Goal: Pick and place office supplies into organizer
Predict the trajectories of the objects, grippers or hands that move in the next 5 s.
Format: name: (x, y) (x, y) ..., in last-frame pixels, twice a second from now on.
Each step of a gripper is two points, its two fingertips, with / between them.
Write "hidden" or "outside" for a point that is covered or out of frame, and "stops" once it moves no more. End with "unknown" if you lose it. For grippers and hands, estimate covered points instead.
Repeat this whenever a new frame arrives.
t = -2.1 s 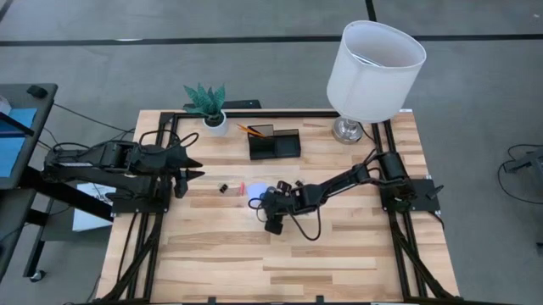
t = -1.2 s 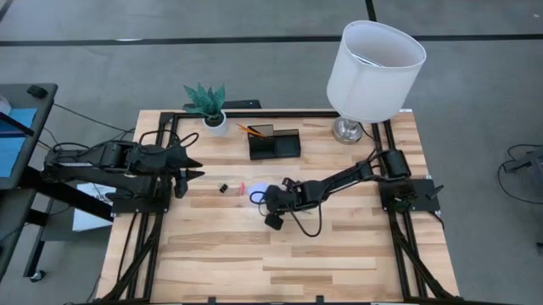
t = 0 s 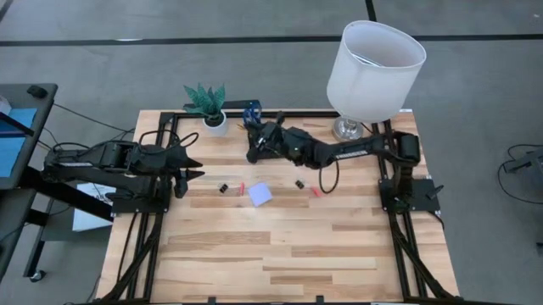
blue-handled scissors: (254, 120) (248, 110) (250, 109) (245, 118) (246, 126) (250, 130) stops
robot's right gripper: (245, 123)/(245, 122) (237, 110)/(238, 110) (241, 110)/(241, 109) (240, 113)/(243, 111) (239, 116)/(243, 112) (240, 125)/(246, 120) (268, 172)/(275, 168) (280, 226)/(286, 220) (282, 232)/(286, 224) (312, 207)/(314, 200) (322, 199)/(325, 193)

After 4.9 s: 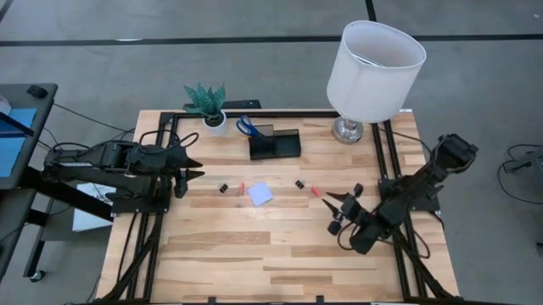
pink paper clip: (316, 191) (316, 191) (316, 191) (316, 191) (315, 191) (314, 192) (312, 193) (306, 189) (285, 177) (269, 161) (266, 143)
robot's right gripper: (323, 199)/(326, 194) (320, 198)/(324, 193) (317, 199)/(321, 194) (315, 199)/(322, 193) (313, 195)/(319, 189) (311, 193)/(315, 190) (312, 193)/(313, 192) (305, 188)/(306, 188) (283, 176)/(283, 176) (267, 161)/(267, 160) (265, 146)/(265, 145)

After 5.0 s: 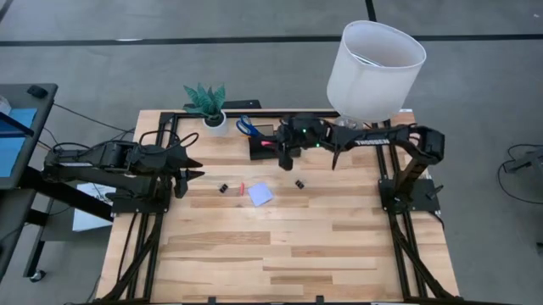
pink paper clip: (266, 143) (261, 142) (258, 144) (256, 149) (257, 147) (257, 147) (257, 146) (257, 146) (257, 148) (257, 153) (257, 155)
robot's right gripper: (265, 146)/(265, 145) (262, 141)/(262, 140) (255, 151)/(255, 150) (255, 151)/(255, 151) (255, 149)/(256, 147) stops

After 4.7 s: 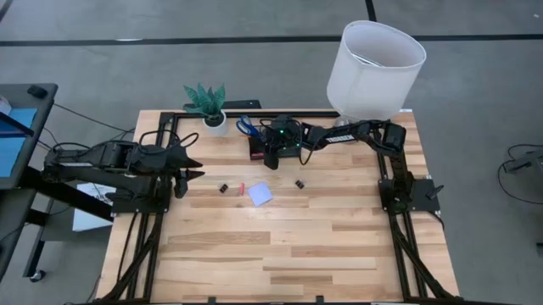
robot's left gripper: (202, 166)/(204, 173) (202, 166)/(204, 173) (202, 166)/(204, 173) (202, 166)/(204, 173) (203, 165)/(203, 173) (203, 165)/(204, 172) (203, 164)/(204, 171) (209, 168)/(210, 176) (211, 170)/(212, 177) (215, 180)/(216, 187) (215, 190)/(217, 196)
robot's right gripper: (256, 149)/(257, 147) (253, 150)/(254, 148) (270, 196)/(270, 193) (248, 206)/(248, 203) (243, 196)/(244, 193) (244, 194)/(244, 193) (243, 195)/(244, 194) (244, 195)/(244, 194) (244, 198)/(244, 198) (247, 202)/(247, 202) (250, 212)/(250, 212)

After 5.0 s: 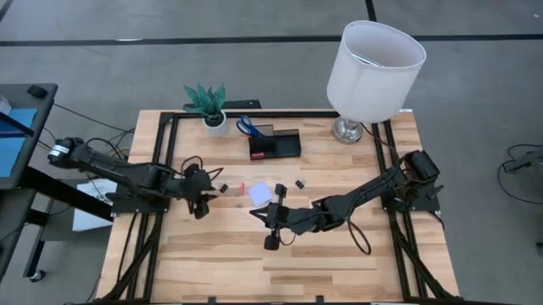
robot's left gripper: (215, 190)/(217, 196) (214, 186)/(217, 192) (220, 192)/(224, 197) (229, 193)/(234, 197) (239, 199)/(244, 204) (242, 205)/(246, 209) (240, 205)/(243, 208) (241, 203)/(245, 206) (243, 203)/(247, 205) (243, 200)/(247, 202) (241, 198)/(245, 200)
robot's right gripper: (250, 212)/(250, 212) (261, 204)/(261, 204) (283, 188)/(283, 188) (290, 186)/(290, 186) (297, 182)/(297, 182) (304, 178)/(304, 178) stops

